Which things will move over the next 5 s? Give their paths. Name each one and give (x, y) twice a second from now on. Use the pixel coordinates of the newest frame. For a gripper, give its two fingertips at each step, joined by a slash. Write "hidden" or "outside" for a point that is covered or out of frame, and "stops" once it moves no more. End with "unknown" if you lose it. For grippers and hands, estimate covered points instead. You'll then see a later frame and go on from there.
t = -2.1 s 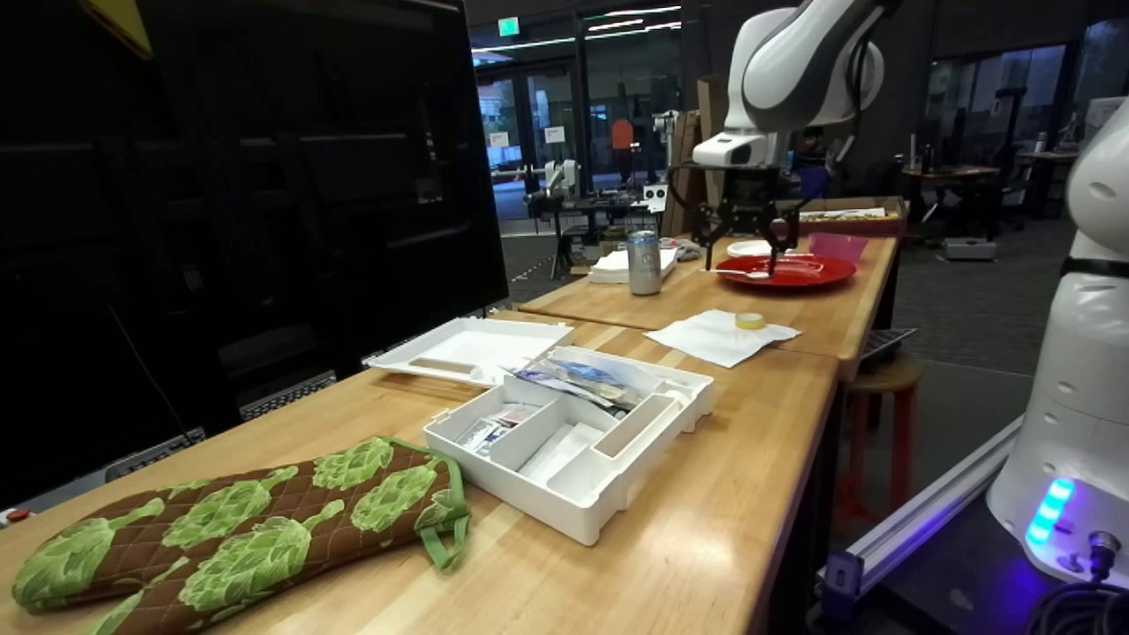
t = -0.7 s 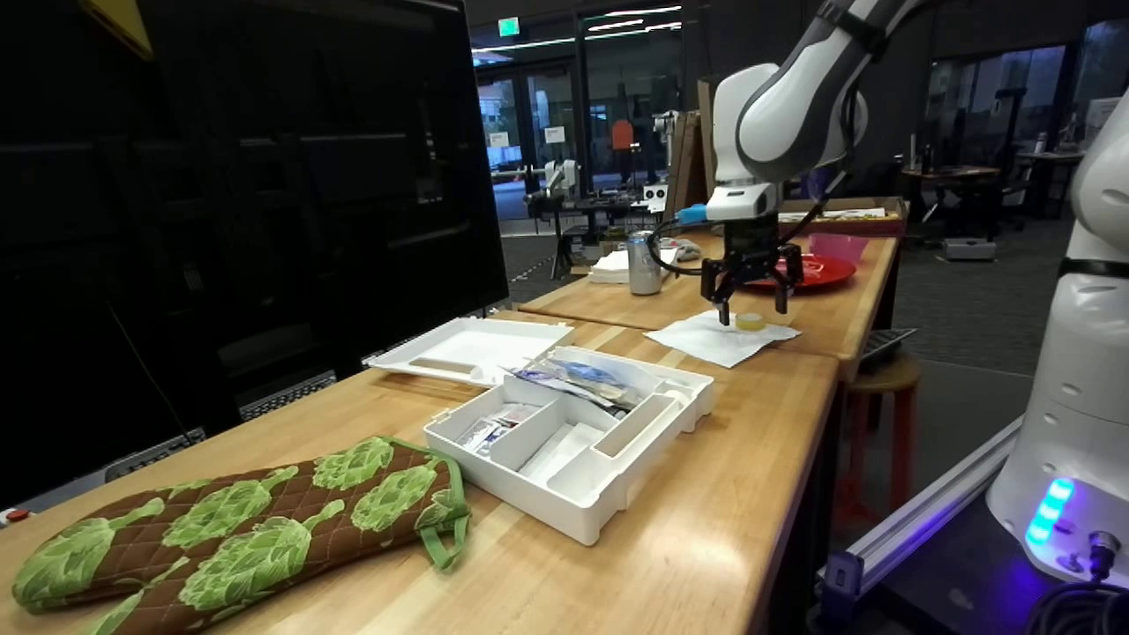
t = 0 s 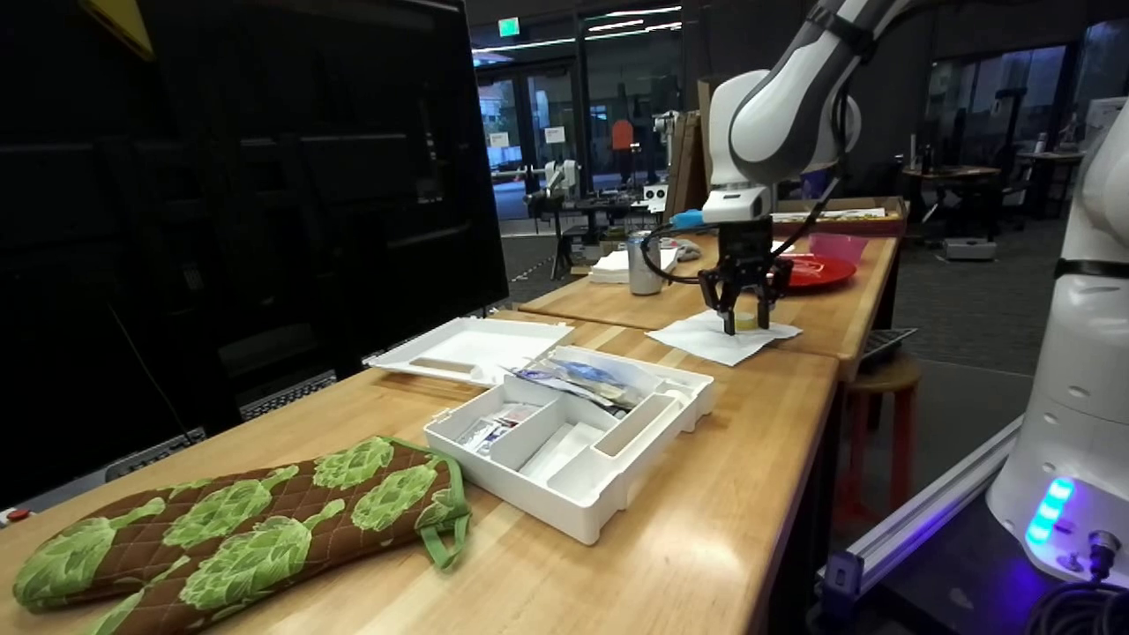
small cup of yellow sauce: (746, 321) (740, 317) (739, 316) (735, 309) (719, 297) (701, 289) (689, 298) (679, 305) stops
white paper napkin: (722, 337) (723, 328) (723, 326) (719, 321) (700, 310) (681, 302) (670, 312) (661, 319) stops
gripper: (730, 335)/(762, 329) (744, 331)/(745, 330) (745, 330)/(746, 330) (742, 325)/(743, 325) (725, 308)/(726, 308) (699, 300)/(700, 300) (682, 298)/(683, 298) (667, 296)/(690, 297) (658, 288)/(700, 290) (669, 294)/(706, 296) (663, 299)/(699, 301)

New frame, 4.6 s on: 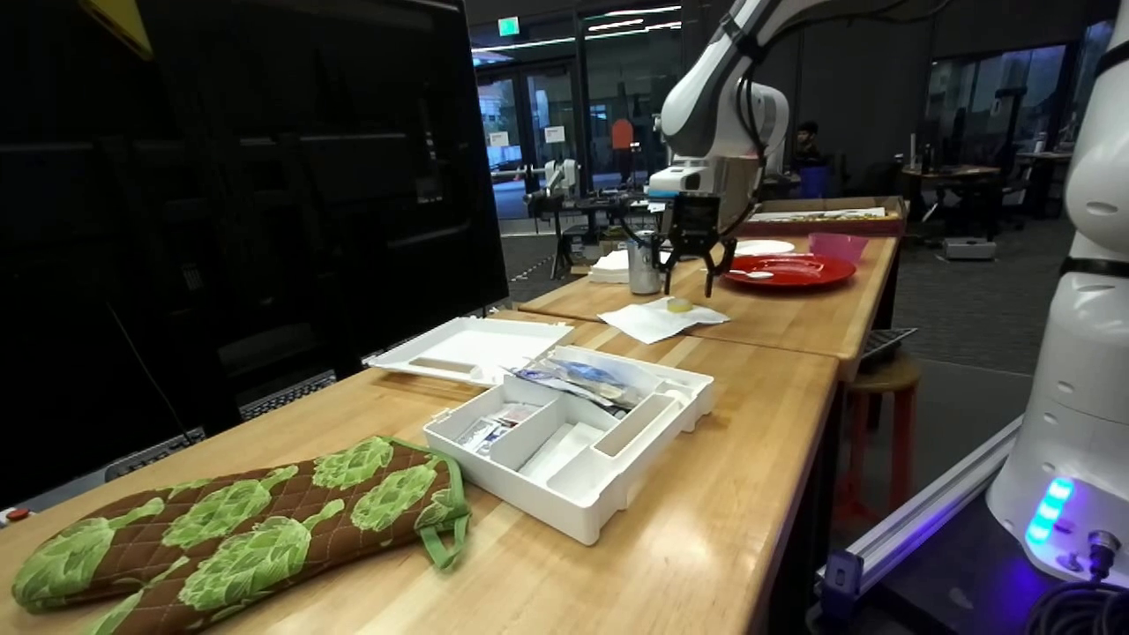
small cup of yellow sauce: (679, 305) (679, 305) (679, 305) (679, 305) (679, 305) (682, 302) (691, 291) (703, 279) (721, 262) (734, 238) (740, 212)
gripper: (668, 296)/(706, 298) (662, 299)/(698, 301) (663, 299)/(697, 301) (664, 303)/(697, 304) (666, 307)/(696, 309) (666, 306)/(691, 307) (670, 301)/(695, 302) (688, 284)/(714, 286) (708, 266)/(734, 270) (723, 238)/(748, 244) (729, 210)/(751, 218)

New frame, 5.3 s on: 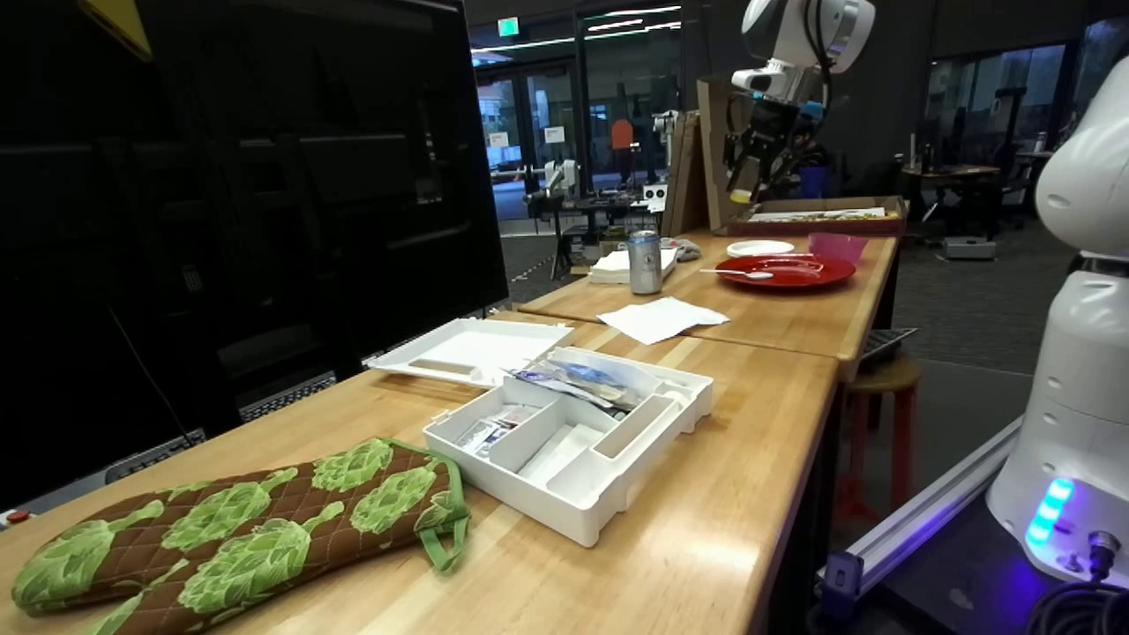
small cup of yellow sauce: (741, 196) (769, 174) (790, 158) (810, 163) (816, 176) (821, 190) (831, 206) (836, 215) stops
gripper: (730, 194)/(750, 203) (758, 174)/(779, 180) (776, 155)/(796, 161) (801, 162)/(821, 166) (804, 176)/(826, 179) (810, 190)/(832, 191) (820, 206)/(842, 207) (827, 220)/(849, 220) (822, 219)/(854, 219) (819, 212)/(862, 212) (825, 214)/(849, 215)

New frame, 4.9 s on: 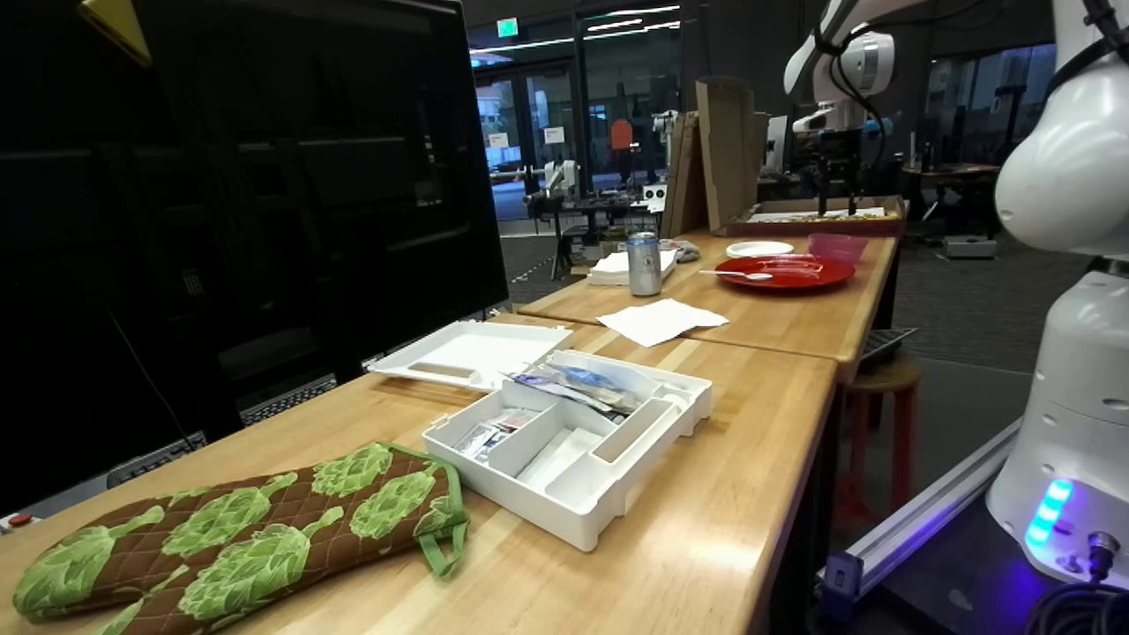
gripper: (823, 214)/(851, 214) (829, 218)/(832, 218) (827, 225)/(827, 225) (828, 238)/(829, 238) (826, 239)/(826, 239) (818, 231)/(818, 231) (808, 228)/(818, 228) (793, 218)/(823, 218) (785, 223)/(824, 222) (790, 234)/(829, 233) (792, 239)/(831, 237)

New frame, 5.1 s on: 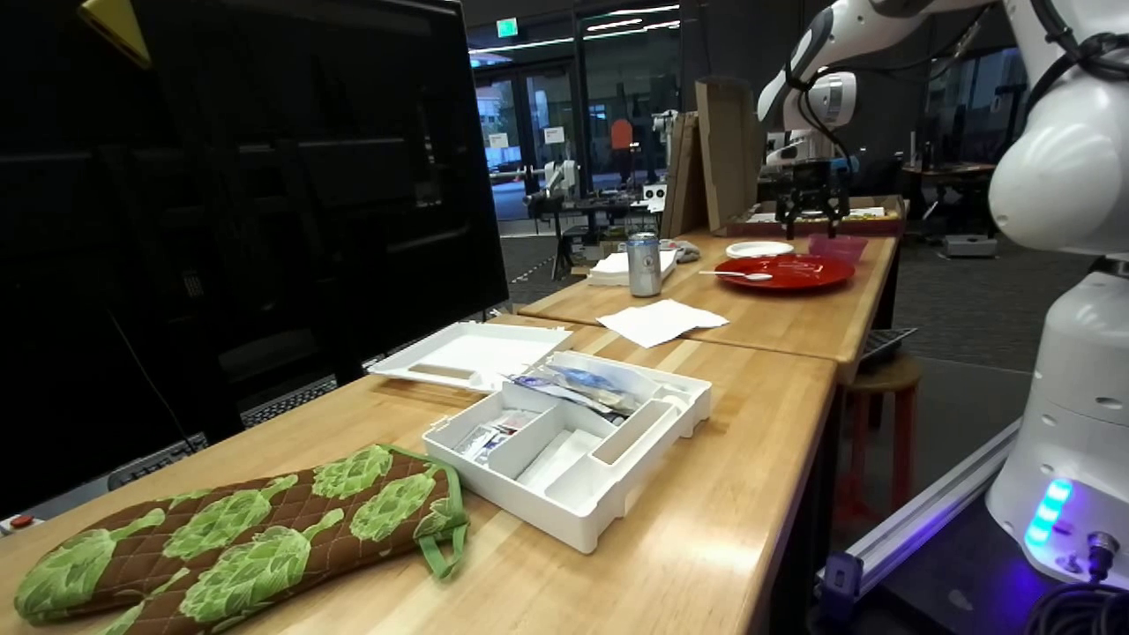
translucent pink bowl: (836, 250) (837, 250) (838, 249) (837, 240) (837, 228) (810, 219) (778, 212) (775, 207) (791, 206) stops
gripper: (792, 239)/(831, 238) (802, 246)/(820, 245) (810, 246)/(811, 246) (809, 237)/(811, 237) (811, 220)/(812, 220) (790, 213)/(792, 213) (748, 210)/(749, 210) (750, 204)/(751, 204) (766, 202)/(768, 202) (774, 207)/(775, 207) (766, 202)/(767, 202)

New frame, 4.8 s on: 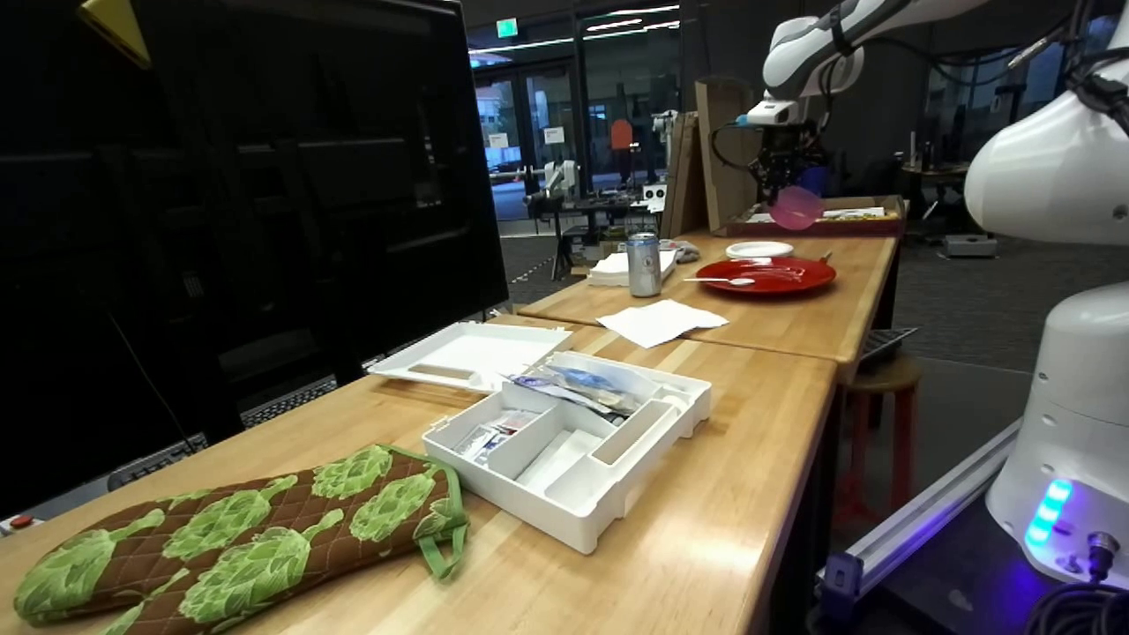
translucent pink bowl: (796, 208) (782, 205) (770, 218) (757, 239) stops
gripper: (771, 204)/(773, 204) (758, 201)/(759, 201) (755, 201)/(756, 201) (748, 200)/(769, 199) (742, 193)/(782, 192) (732, 192)/(772, 191) (714, 198)/(755, 194) (701, 196)/(743, 188) (693, 208)/(737, 195) (669, 242)/(713, 219) (673, 245)/(717, 223)

